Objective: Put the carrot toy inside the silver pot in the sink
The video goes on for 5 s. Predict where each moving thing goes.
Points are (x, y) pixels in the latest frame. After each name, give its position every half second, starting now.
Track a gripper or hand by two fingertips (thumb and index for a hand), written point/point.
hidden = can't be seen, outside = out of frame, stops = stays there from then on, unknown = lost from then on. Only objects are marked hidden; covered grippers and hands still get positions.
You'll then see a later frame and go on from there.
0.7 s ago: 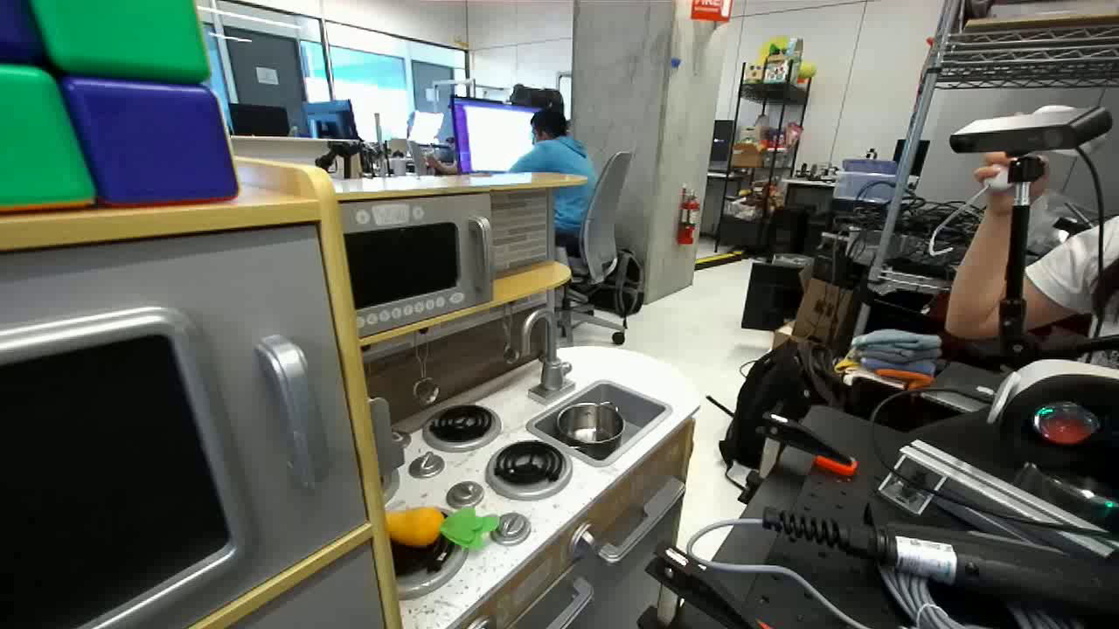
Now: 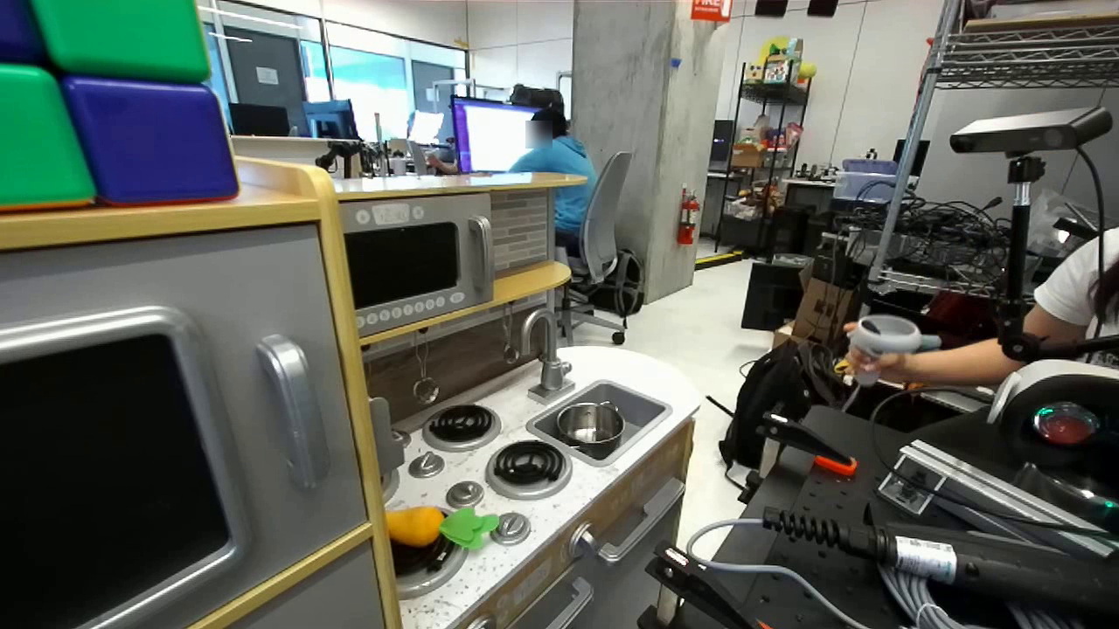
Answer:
human hand: (874, 344)/(848, 330) (898, 313)/(881, 309) (922, 282)/(915, 287) (941, 253)/(941, 266) (900, 260)/(878, 255) (865, 296)/(835, 292) (886, 288)/(857, 274) (861, 332)/(833, 329) (835, 377)/(808, 383) outside outside
gripper: (818, 17)/(771, 19) (756, 192)/(715, 242) (721, 249)/(692, 306) (710, 200)/(699, 248) (665, 195)/(663, 240) (595, 284)/(606, 335) (582, 376)/(618, 430) (590, 377)/(625, 427) (580, 434)/(592, 492) (506, 457)/(499, 515) (465, 478)/(457, 540)

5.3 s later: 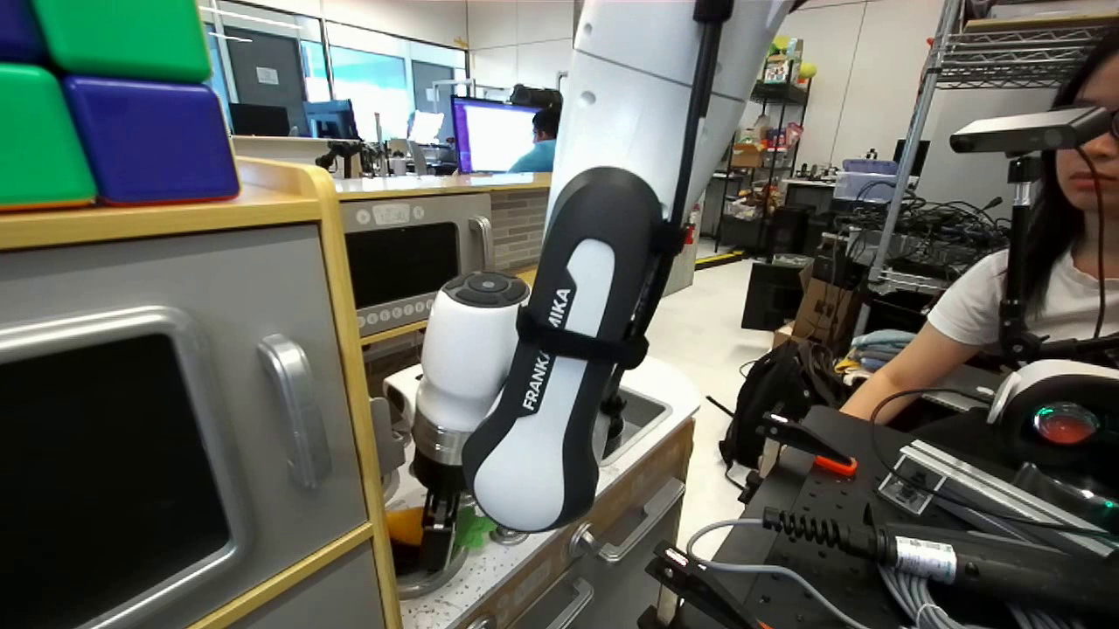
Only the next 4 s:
orange carrot toy with green leaves: (439, 526) (428, 525) (455, 481) (524, 408) (549, 384) (574, 360) (588, 354) (584, 375) (581, 390)
human hand: outside outside (862, 337)/(835, 352) (885, 336)/(861, 349) (875, 343)/(853, 355) (865, 350)/(844, 360) (860, 352)/(841, 359) (865, 346)/(845, 347) (869, 341)/(848, 339)
gripper: (442, 494)/(432, 559) (423, 530)/(416, 567) (441, 484)/(440, 491) (563, 396)/(562, 401) (629, 341)/(626, 344) (603, 344)/(600, 348) (597, 353)/(595, 357) (594, 346)/(591, 351) (596, 347)/(584, 369)

